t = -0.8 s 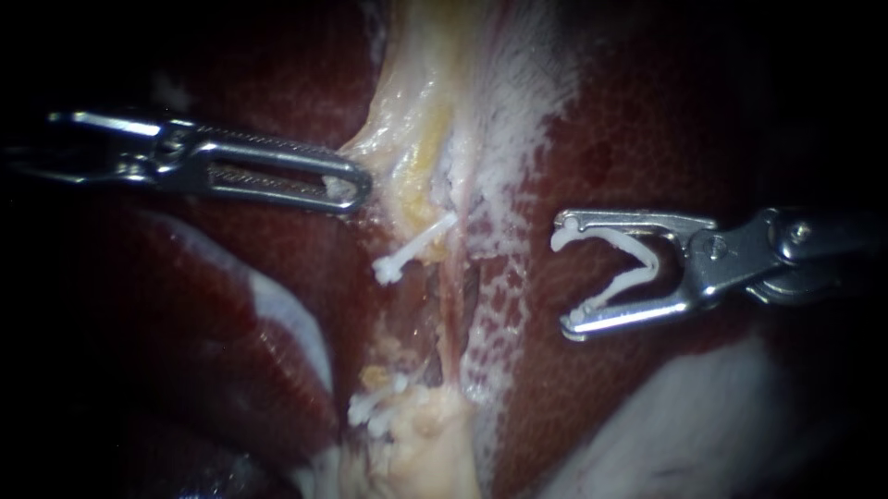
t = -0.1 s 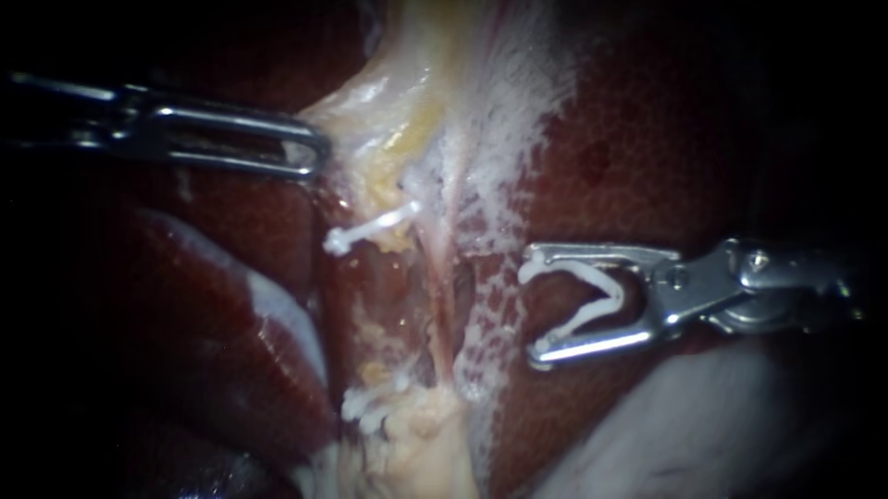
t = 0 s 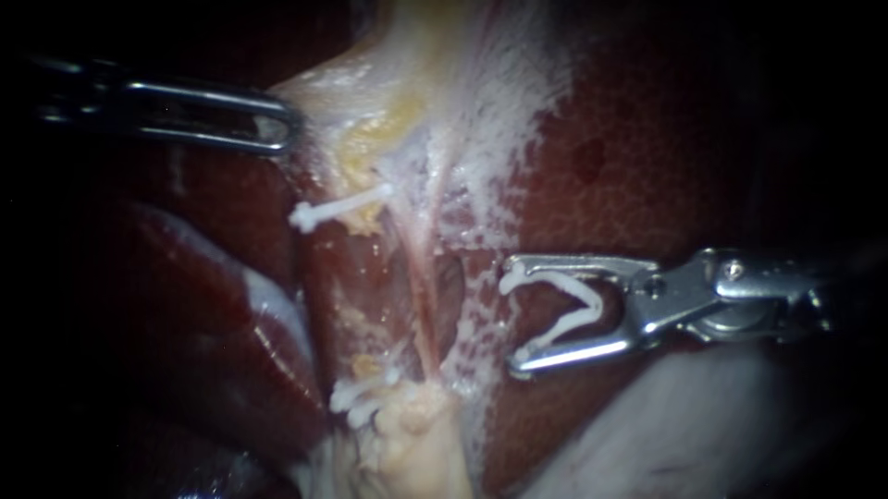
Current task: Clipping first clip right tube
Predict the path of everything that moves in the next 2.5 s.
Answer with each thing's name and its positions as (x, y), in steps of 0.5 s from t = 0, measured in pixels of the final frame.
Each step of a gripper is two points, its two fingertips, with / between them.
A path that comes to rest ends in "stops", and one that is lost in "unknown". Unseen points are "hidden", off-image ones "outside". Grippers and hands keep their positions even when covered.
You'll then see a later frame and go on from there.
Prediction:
white surgical clip: (552, 313) (494, 324) (454, 334) (429, 370) (430, 371) (433, 365)
left gripper: (298, 130)/(296, 118) (275, 119)/(272, 107) stops
right gripper: (505, 263)/(511, 369) (452, 280)/(455, 373) (411, 291)/(407, 381) (384, 337)/(386, 421) (386, 347)/(387, 417) (384, 359)/(393, 387)

